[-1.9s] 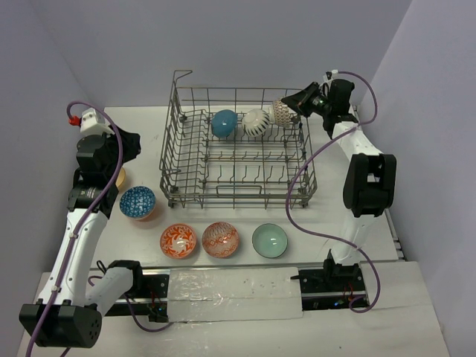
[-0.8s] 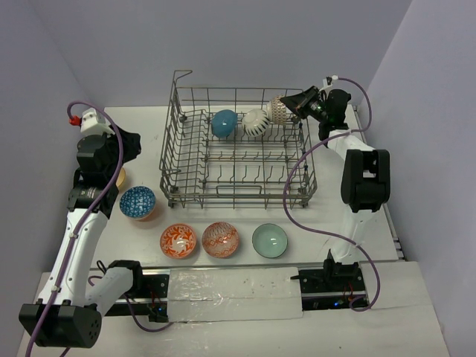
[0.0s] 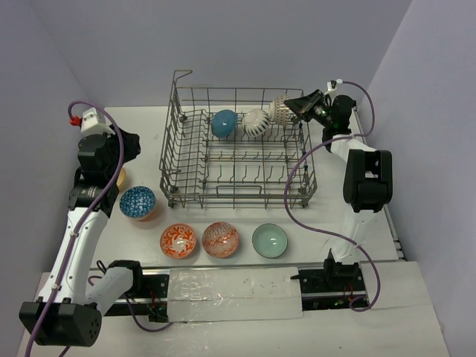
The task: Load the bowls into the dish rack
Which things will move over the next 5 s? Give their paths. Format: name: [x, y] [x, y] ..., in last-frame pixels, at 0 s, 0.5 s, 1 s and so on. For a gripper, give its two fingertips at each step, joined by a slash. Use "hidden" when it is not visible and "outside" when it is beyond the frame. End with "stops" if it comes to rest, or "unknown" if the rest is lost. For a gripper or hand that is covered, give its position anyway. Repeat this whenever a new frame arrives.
brown patterned white bowl: [282, 111] [282, 111] [283, 111] [285, 112] [288, 113] [289, 114] [289, 115] stops
robot's right gripper: [285, 102]/[286, 102] [286, 103]/[286, 104] [287, 104]/[287, 105] [290, 105]/[291, 106] [295, 108]/[296, 111] [293, 107]/[297, 113] [293, 106]/[299, 114] [293, 108]/[300, 116] [293, 109]/[301, 117] [294, 110]/[303, 118] [294, 105]/[303, 112]

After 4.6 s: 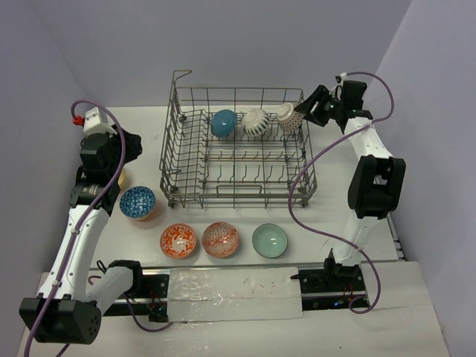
robot's left gripper: [133, 139]/[138, 136] [133, 139]/[138, 136] [134, 139]/[139, 136] [134, 140]/[140, 137] [135, 140]/[140, 138] [147, 145]/[151, 143] [149, 139]/[153, 138] [154, 140]/[158, 139] [159, 142]/[163, 141] stops
robot's right gripper: [294, 108]/[304, 116] [293, 105]/[303, 113] [282, 102]/[293, 108] [275, 108]/[286, 114] [275, 108]/[286, 113] [276, 103]/[287, 108] [280, 102]/[292, 107] [283, 98]/[296, 103] [280, 96]/[293, 101] [274, 103]/[287, 105] [272, 111]/[285, 114]

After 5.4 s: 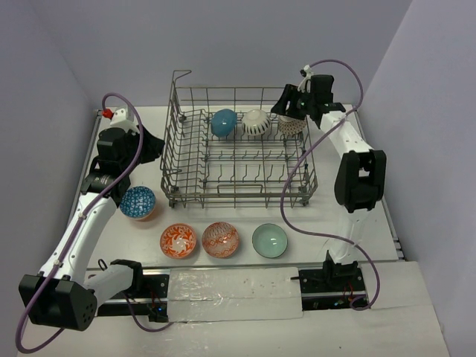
robot's left gripper: [159, 143]/[163, 141] [158, 143]/[162, 141] [147, 140]/[153, 138] [105, 139]/[110, 134] [92, 140]/[97, 135] [79, 153]/[84, 147] [67, 161]/[71, 154] [62, 163]/[65, 156] [57, 165]/[61, 157] [64, 165]/[68, 157] [57, 167]/[60, 159]
robot's right gripper: [271, 109]/[283, 112] [269, 96]/[280, 98] [230, 115]/[242, 109] [200, 164]/[209, 151] [194, 186]/[200, 169] [178, 214]/[182, 195] [164, 232]/[168, 212] [148, 226]/[151, 207] [142, 224]/[146, 204] [141, 223]/[147, 200] [146, 204]/[153, 178]

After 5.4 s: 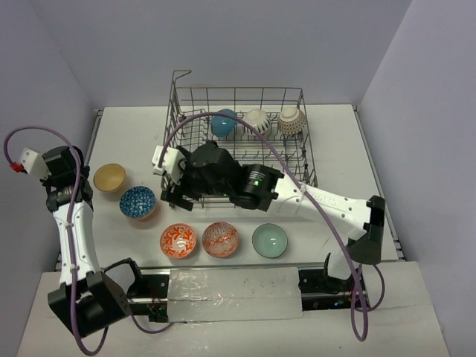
robot's left gripper: [73, 177]/[76, 169] [78, 184]/[81, 178] [83, 191]/[86, 184] [89, 190]/[94, 182] [94, 191]/[99, 183] [95, 192]/[100, 185] [94, 192]/[100, 183] [97, 195]/[103, 186] [99, 196]/[104, 189] [101, 194]/[103, 190] [101, 191]/[102, 189]
robot's right gripper: [168, 195]/[177, 168] [201, 166]/[216, 139] [201, 164]/[217, 137] [201, 165]/[216, 139] stops

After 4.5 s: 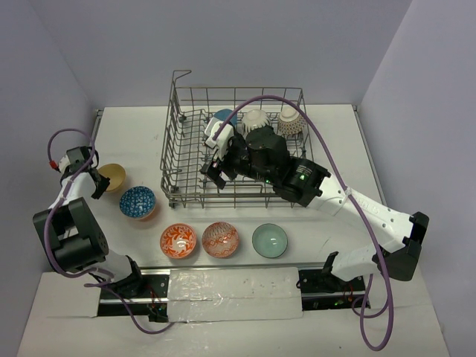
yellow bowl: [110, 178] [112, 177] [112, 177] [111, 176] [106, 165] [100, 141] [109, 119] [157, 107] [198, 121] [206, 130] [205, 139]
robot's left gripper: [101, 194]/[103, 190] [101, 191]/[102, 189] [101, 190]/[101, 189] [98, 188]/[98, 187] [92, 180]/[92, 180] [93, 166]/[93, 165] [85, 128]/[86, 127] [135, 114]/[136, 114] [181, 118]/[182, 118] [190, 126]/[191, 126] [193, 134]/[193, 134]
robot's right gripper: [200, 170]/[214, 143] [201, 169]/[215, 142] [201, 168]/[216, 142] [200, 170]/[214, 144] [201, 174]/[214, 149] [202, 173]/[216, 147] [205, 171]/[220, 145] [206, 169]/[222, 144] [220, 171]/[234, 146] [216, 168]/[224, 143] [204, 164]/[211, 141]

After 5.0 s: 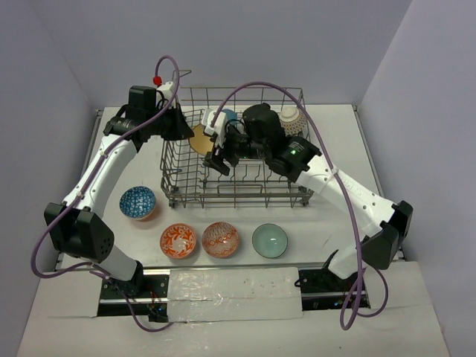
yellow bowl: [205, 139] [205, 139] [205, 140] [203, 139] [202, 138] [204, 138] [207, 138] hidden [219, 141] [207, 138] [201, 138]
robot's left gripper: [193, 134]/[193, 134] [193, 134]/[193, 134] [193, 136]/[194, 136] [191, 135]/[192, 135] [190, 134]/[191, 134] [193, 130]/[193, 130] [191, 129]/[191, 129] [185, 128]/[191, 127] [164, 120]/[170, 118] stops
robot's right gripper: [204, 164]/[210, 140] [203, 159]/[210, 137] [202, 158]/[210, 136] [203, 159]/[210, 140] [204, 158]/[209, 145] [201, 156]/[201, 156] [200, 157]/[201, 157] [205, 158]/[205, 158] [207, 150]/[208, 150] [195, 143]/[195, 142] [187, 140]/[188, 140]

